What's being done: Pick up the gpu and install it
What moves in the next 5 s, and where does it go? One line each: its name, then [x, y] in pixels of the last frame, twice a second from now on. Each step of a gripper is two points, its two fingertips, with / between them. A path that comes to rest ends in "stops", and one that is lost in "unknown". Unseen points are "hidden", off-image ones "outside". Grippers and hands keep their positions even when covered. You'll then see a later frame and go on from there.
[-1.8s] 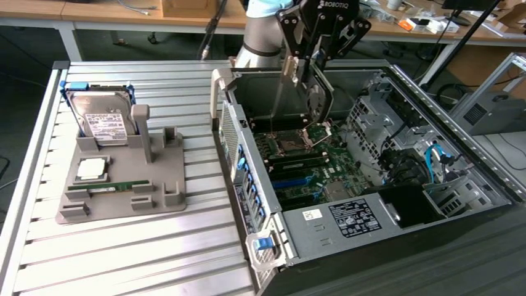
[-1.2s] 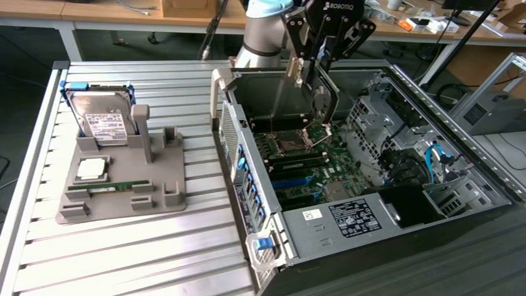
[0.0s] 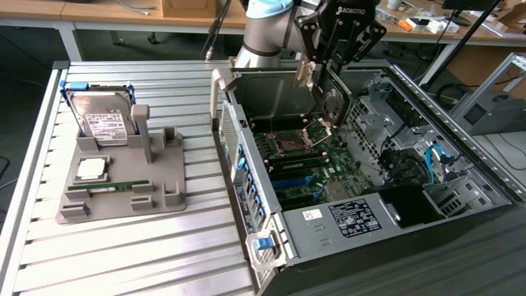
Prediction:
graphics card with black fan: [327, 92] [331, 93] [333, 94] [334, 95] [338, 96] [341, 97] [344, 98] [347, 99] [349, 99] stops
gripper: [329, 82]/[317, 82] [333, 83]/[322, 83] [337, 84]/[326, 84] [337, 83]/[326, 83] [340, 85]/[329, 85] [344, 86]/[333, 87] [347, 88]/[337, 88] [349, 89]/[339, 89] [351, 90]/[341, 90] [353, 91]/[343, 91] [355, 92]/[345, 92]

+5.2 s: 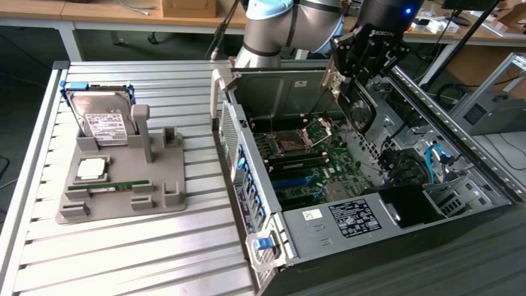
gripper: [356, 92]/[346, 92] [356, 93]/[347, 94] [356, 96]/[346, 96] [355, 98]/[345, 99] [355, 101]/[345, 101] stops

